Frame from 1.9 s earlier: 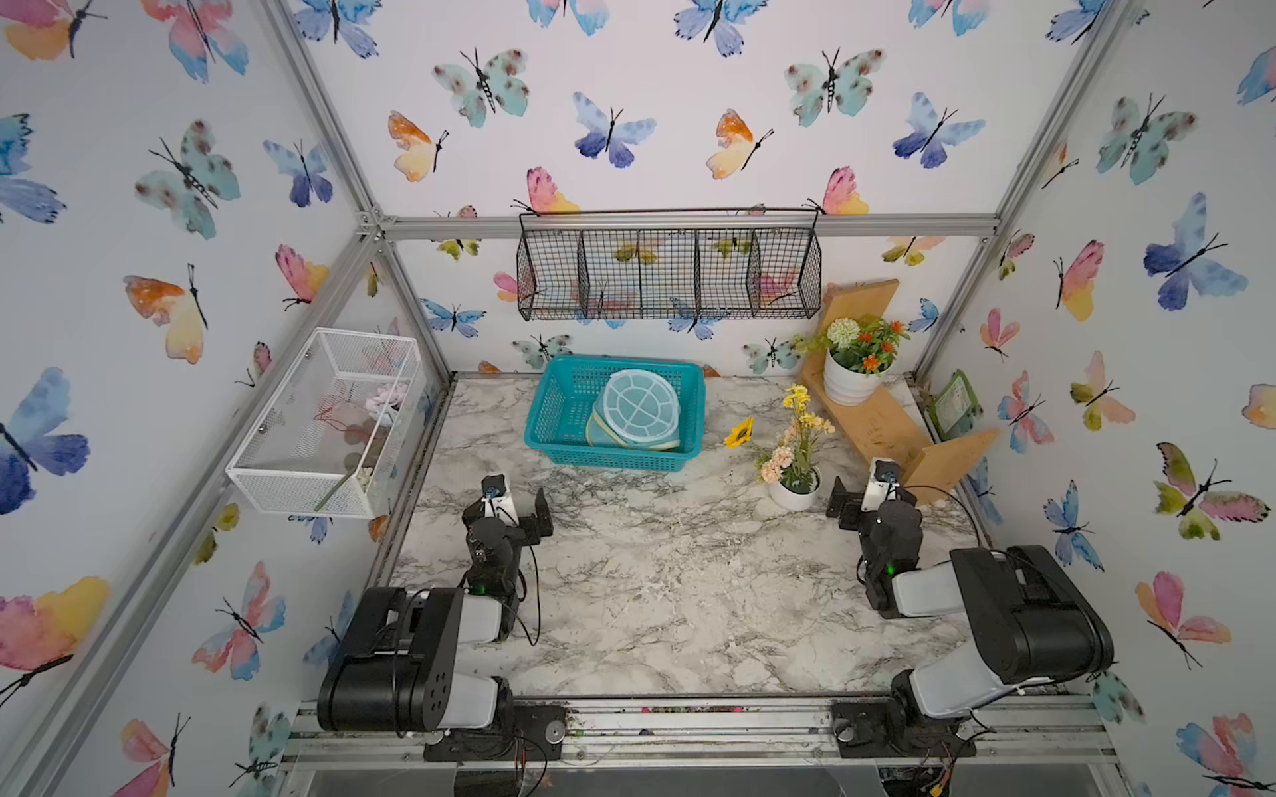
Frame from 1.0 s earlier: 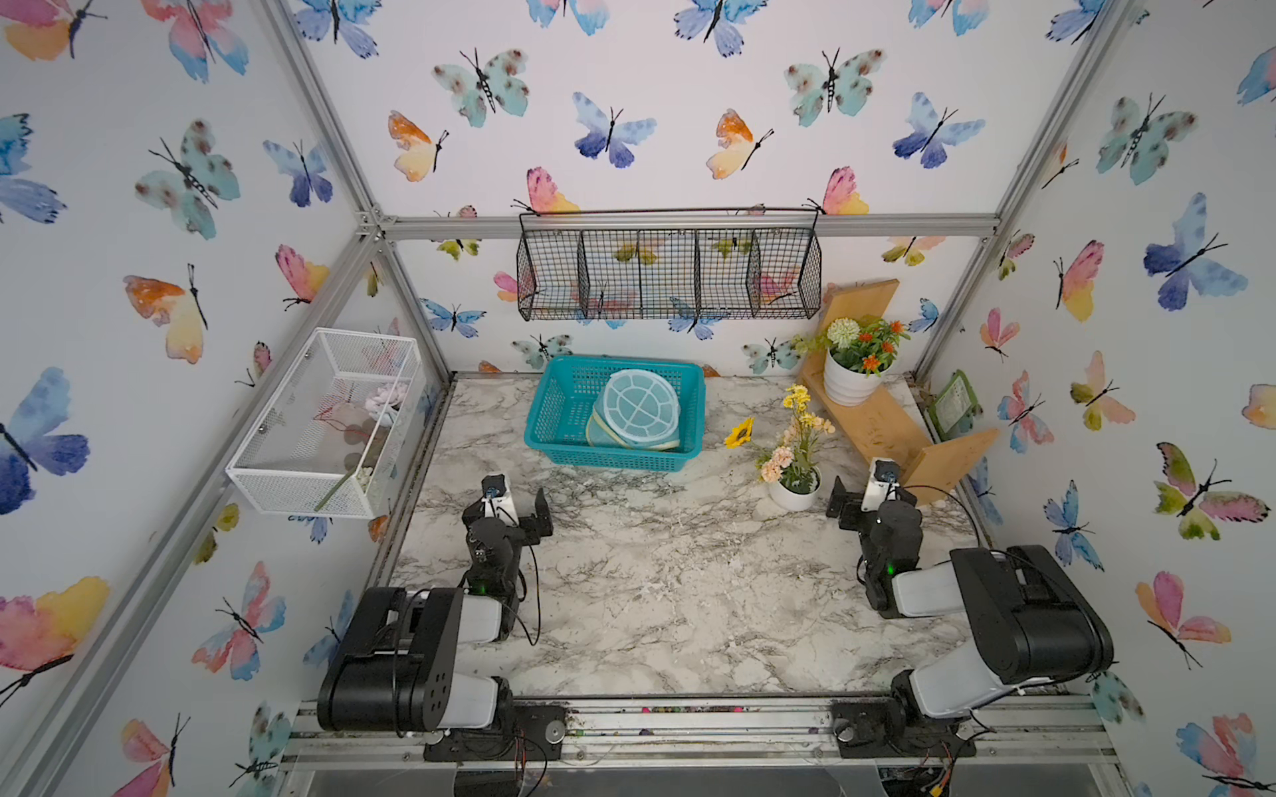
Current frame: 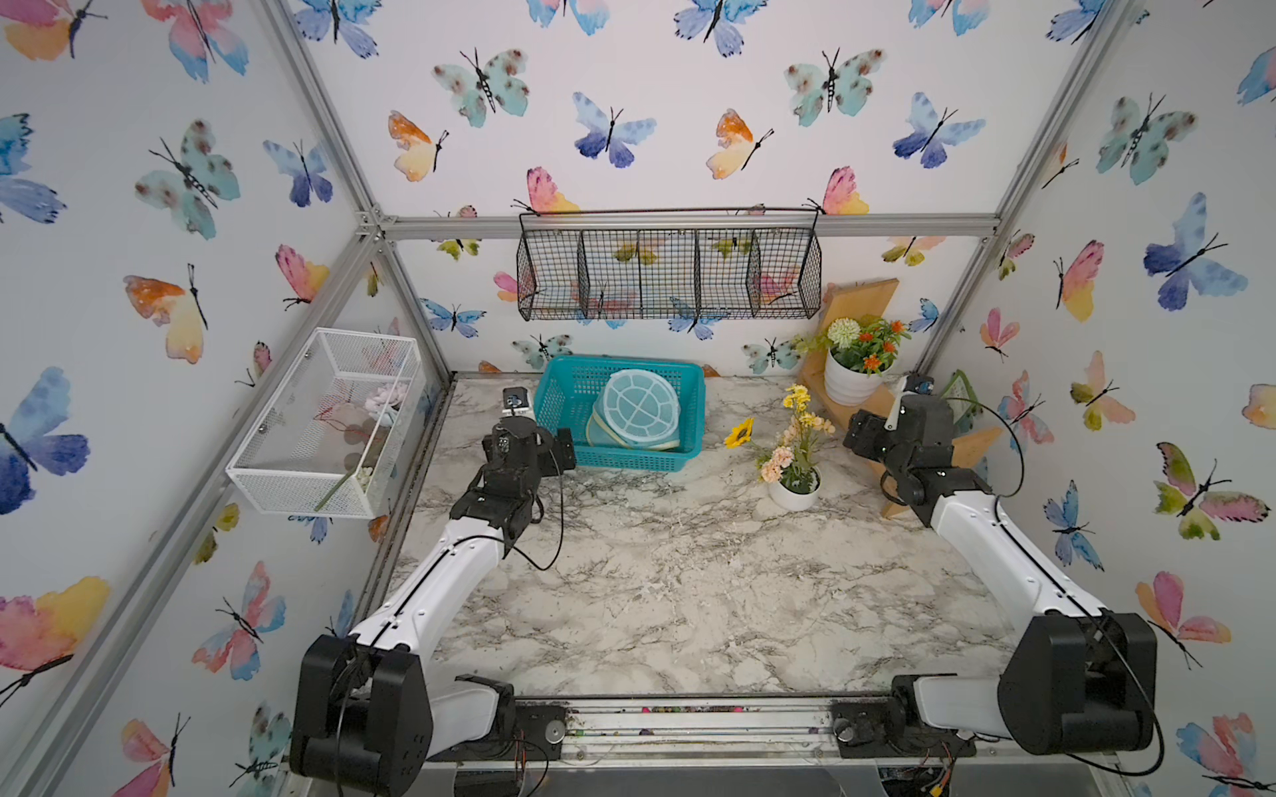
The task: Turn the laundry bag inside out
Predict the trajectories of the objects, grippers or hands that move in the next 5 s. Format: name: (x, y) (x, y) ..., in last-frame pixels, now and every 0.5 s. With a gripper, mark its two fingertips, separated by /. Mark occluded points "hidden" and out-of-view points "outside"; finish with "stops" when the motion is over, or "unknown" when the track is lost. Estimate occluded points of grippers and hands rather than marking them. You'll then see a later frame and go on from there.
white pot with sunflower bouquet: (792, 458) (792, 458) (792, 457) (804, 423) (833, 397) (871, 400) (887, 410) stops
robot's left gripper: (513, 435)/(564, 430) (525, 479)/(575, 467) (521, 487)/(571, 474) (526, 485)/(574, 473) (526, 486)/(575, 474) (525, 485)/(575, 473) (524, 482)/(574, 470) (525, 473)/(575, 460) (518, 474)/(570, 459) (494, 474)/(549, 454) (468, 493)/(524, 468)
robot's right gripper: (851, 419)/(890, 432) (810, 481)/(835, 497) (807, 475)/(825, 488) (825, 481)/(826, 482) (867, 415)/(869, 415) (913, 435)/(915, 435) (921, 438)/(932, 441) (918, 423)/(951, 434) (924, 432)/(964, 448) (712, 418)/(746, 417) (637, 421)/(670, 418)

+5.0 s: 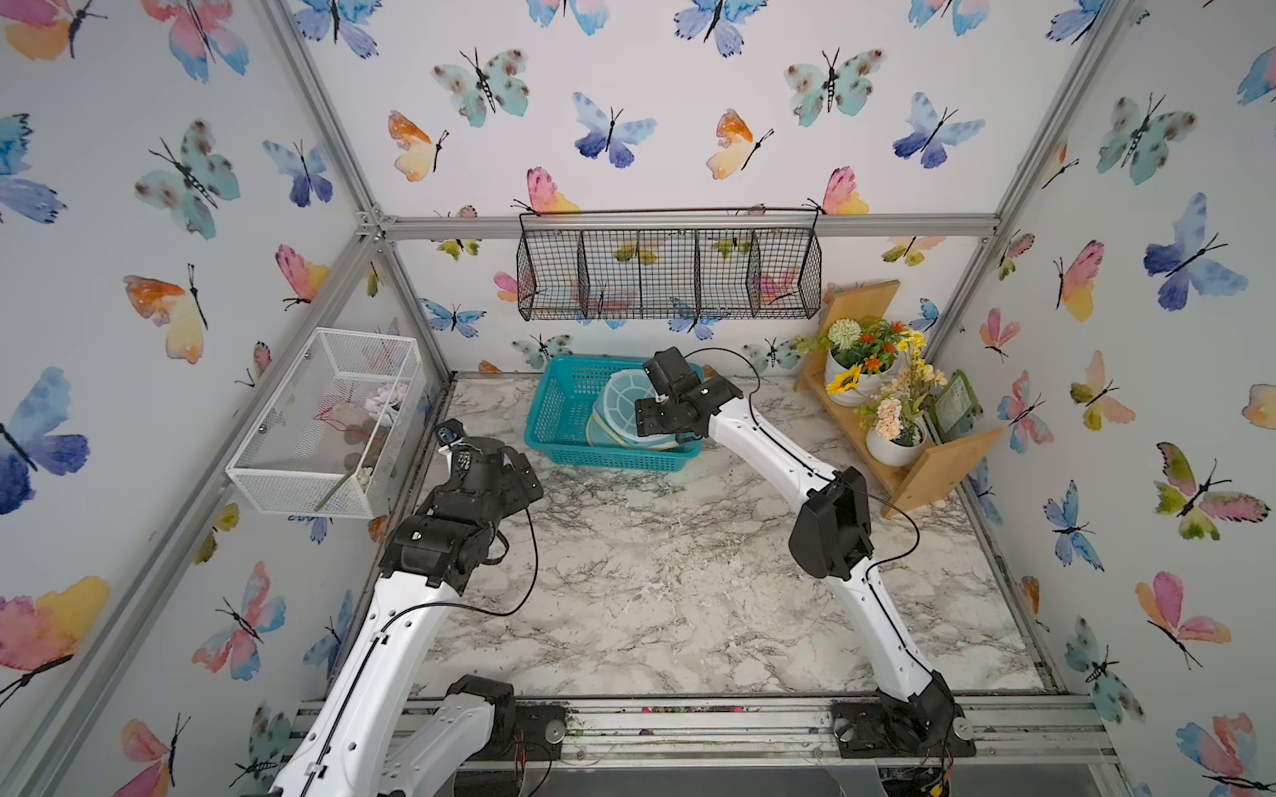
light blue mesh laundry bag: (634, 410) (636, 406) (638, 408) (631, 369) (660, 375) (663, 453) (668, 491) (668, 500) (676, 520) (671, 518) (667, 504)
robot's left gripper: (468, 493)/(524, 468) (469, 500)/(525, 476) (469, 502)/(526, 478) (469, 501)/(525, 476) (506, 451)/(556, 429) (579, 475)/(618, 456) (632, 475)/(681, 487) (609, 461)/(661, 492) (624, 450)/(671, 484) (660, 498)/(661, 499) (650, 475)/(651, 476)
robot's right gripper: (637, 421)/(670, 418) (587, 431)/(629, 417) (610, 416)/(651, 403) (643, 388)/(646, 388) (697, 361)/(699, 361) (680, 452)/(681, 454) (686, 467)/(687, 468) (685, 477)/(686, 478) (681, 497)/(683, 498) (678, 489)/(680, 490) (670, 476)/(676, 481)

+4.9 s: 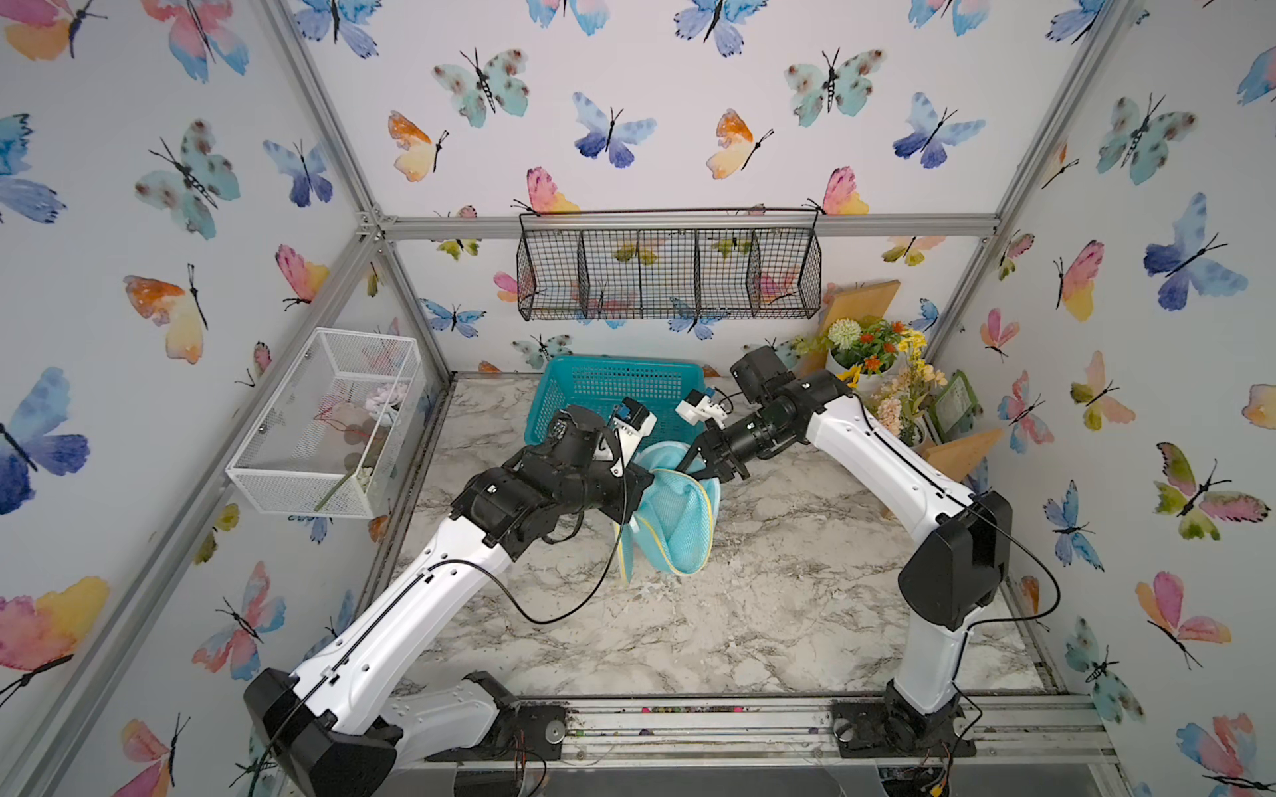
light blue mesh laundry bag: (668, 508) (664, 490) (669, 467) (673, 461) (668, 458) (662, 469) (659, 477) (664, 470) (642, 470) (658, 472) (677, 493)
robot's left gripper: (651, 479)/(653, 480) (633, 456)/(635, 457) (648, 430)/(650, 430) (654, 427)/(655, 427) (642, 421)/(643, 421) (643, 407)/(644, 407) (652, 404)/(654, 403) (658, 404)/(659, 404) (640, 394)/(641, 394) (661, 396)/(662, 395) (657, 430)/(657, 430)
robot's right gripper: (673, 480)/(674, 481) (689, 437)/(708, 447) (702, 470)/(740, 462) (686, 437)/(727, 424) (680, 433)/(682, 432) (682, 461)/(684, 460) (670, 492)/(671, 490) (677, 486)/(679, 483) (666, 491)/(668, 488) (669, 484)/(671, 481) (691, 469)/(693, 467)

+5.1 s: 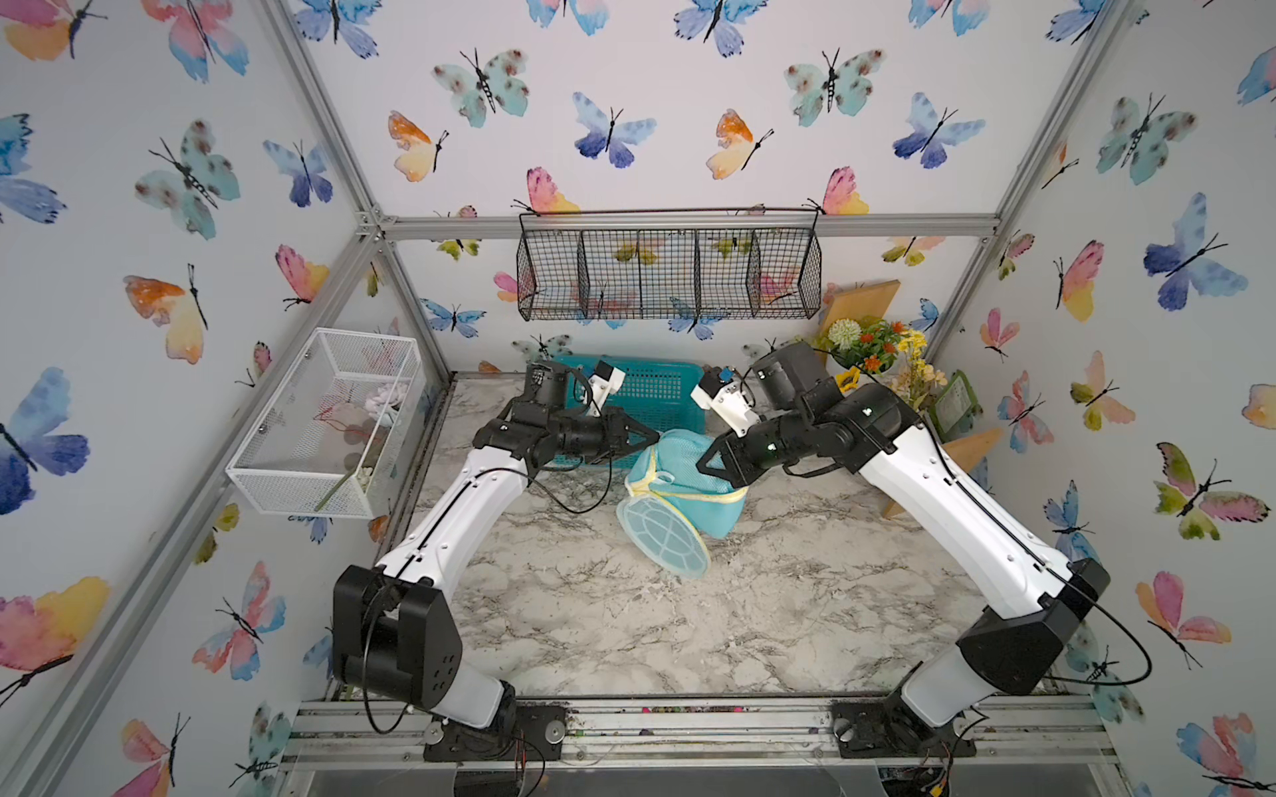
light blue mesh laundry bag: (680, 498) (668, 454) (663, 458) (673, 451) (668, 463) (662, 475) (659, 469) (658, 465) (658, 466) (660, 458) (661, 449)
robot's left gripper: (652, 437)/(654, 436) (606, 420)/(631, 401) (612, 430)/(652, 418) (582, 422)/(641, 423) (575, 430)/(621, 425) (621, 454)/(630, 444) (625, 432)/(620, 428) (640, 417)/(640, 416) (639, 413)/(641, 412) (652, 418)/(656, 417) (641, 398)/(645, 397)
robot's right gripper: (699, 465)/(702, 463) (698, 434)/(699, 433) (684, 430)/(686, 429) (681, 435)/(682, 435) (677, 453)/(678, 454) (689, 442)/(688, 443) (686, 433)/(685, 434) (687, 423)/(686, 425) (699, 397)/(717, 425) (683, 438)/(707, 475) (678, 392)/(674, 433)

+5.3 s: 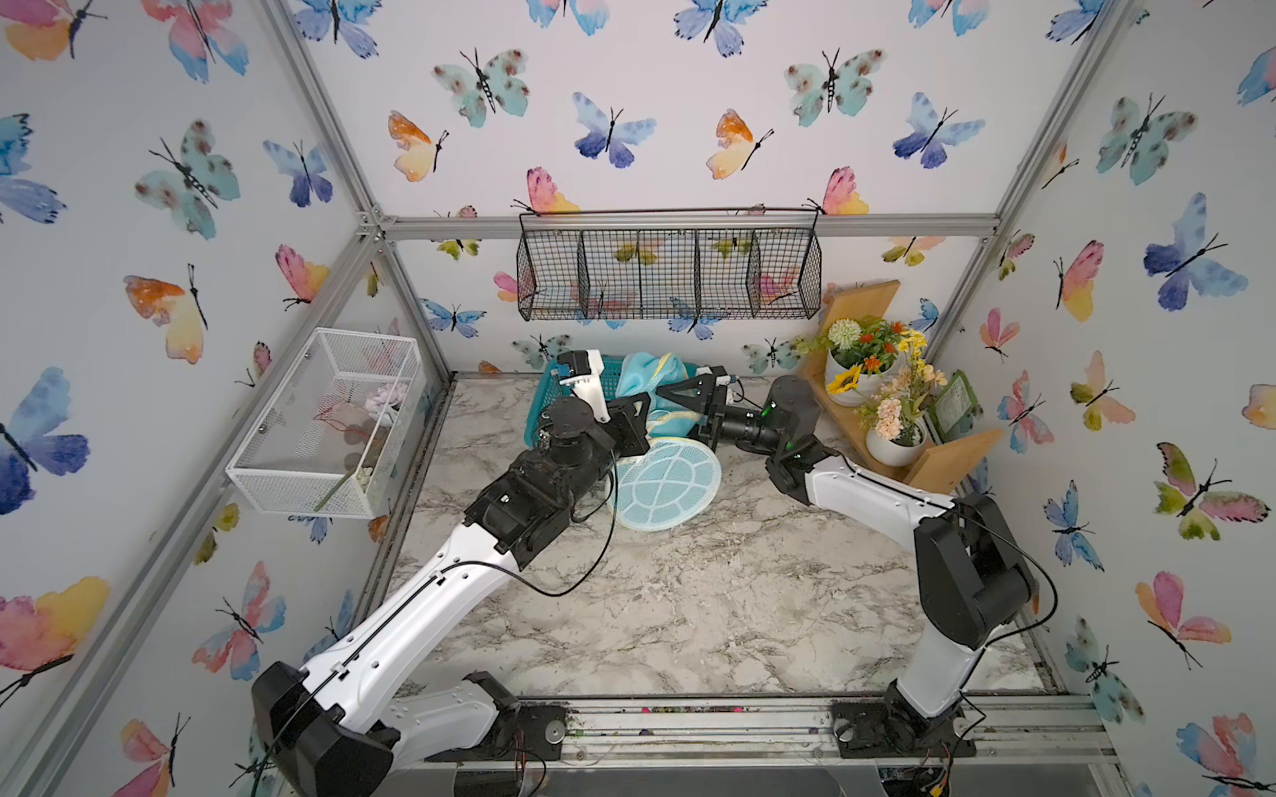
light blue mesh laundry bag: (662, 444) (646, 428) (632, 412) (628, 406) (625, 403) (622, 405) (632, 402) (651, 396) (643, 394) (632, 402) (622, 414)
robot's left gripper: (644, 398)/(648, 397) (641, 390)/(645, 389) (593, 372)/(596, 370) (582, 383)/(584, 381) (586, 387)/(587, 385) (590, 402)/(591, 400) (599, 402)/(600, 400) (570, 393)/(594, 378) (528, 356)/(574, 343) (563, 372)/(594, 353) (592, 383)/(581, 369)
robot's right gripper: (655, 393)/(652, 433) (648, 402)/(647, 440) (642, 398)/(632, 412) (645, 387)/(642, 390) (639, 383)/(637, 387) (647, 391)/(645, 394) (652, 381)/(650, 384) (699, 363)/(695, 365) (690, 382)/(686, 384) (674, 396)/(671, 398) (669, 400)/(666, 402)

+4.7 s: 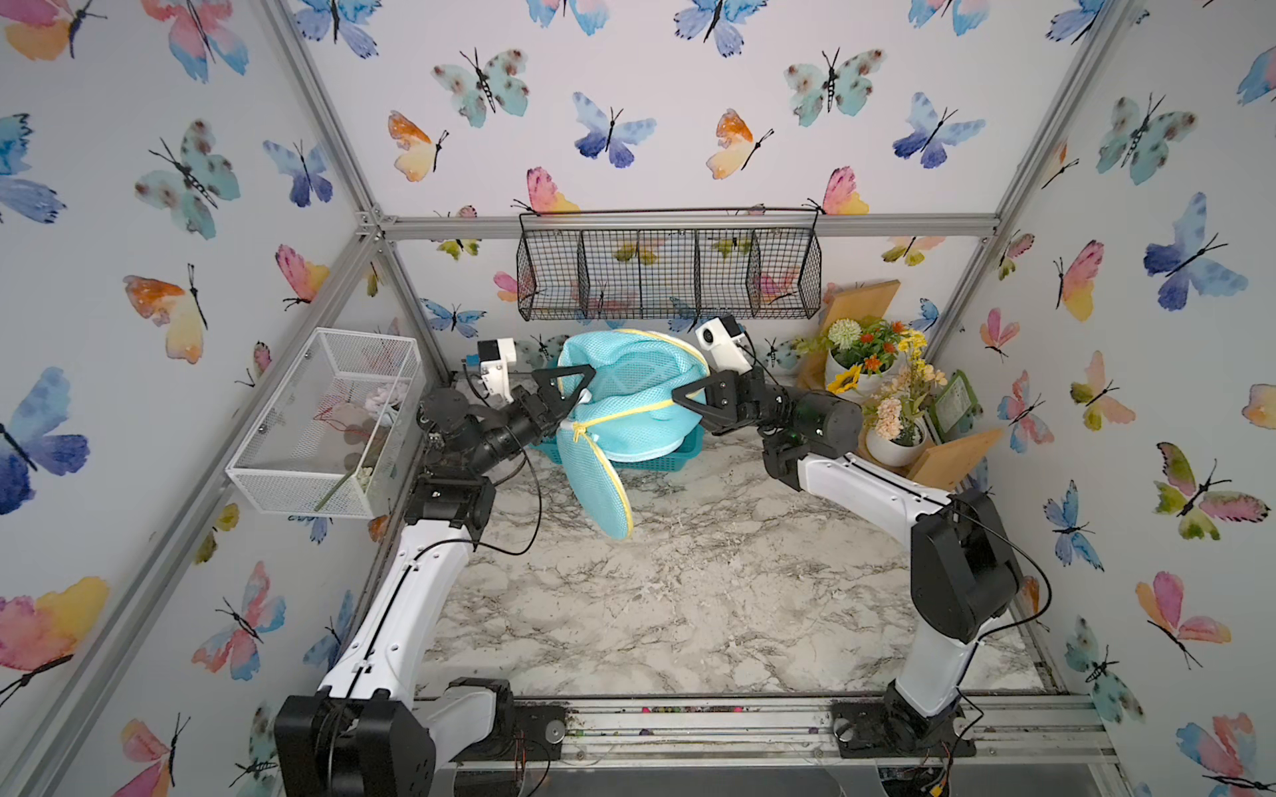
light blue mesh laundry bag: (626, 412) (620, 414) (630, 412) (640, 418) (647, 428) (639, 420) (631, 413) (625, 404) (631, 401) stops
robot's left gripper: (581, 390)/(592, 369) (593, 378)/(586, 374) (612, 371)/(613, 370) (641, 378)/(645, 378) (635, 395)/(640, 396) (612, 383)/(617, 384) (619, 368)/(624, 369) (598, 376)/(602, 375) (611, 368)/(615, 367) (618, 357)/(622, 356) (599, 357)/(602, 356)
robot's right gripper: (673, 398)/(669, 399) (666, 406)/(663, 408) (679, 393)/(658, 420) (650, 369)/(656, 409) (657, 401)/(672, 428) (667, 406)/(686, 439) (654, 392)/(671, 424) (662, 355)/(655, 368) (650, 359)/(654, 383) (654, 369)/(644, 394) (663, 367)/(661, 370)

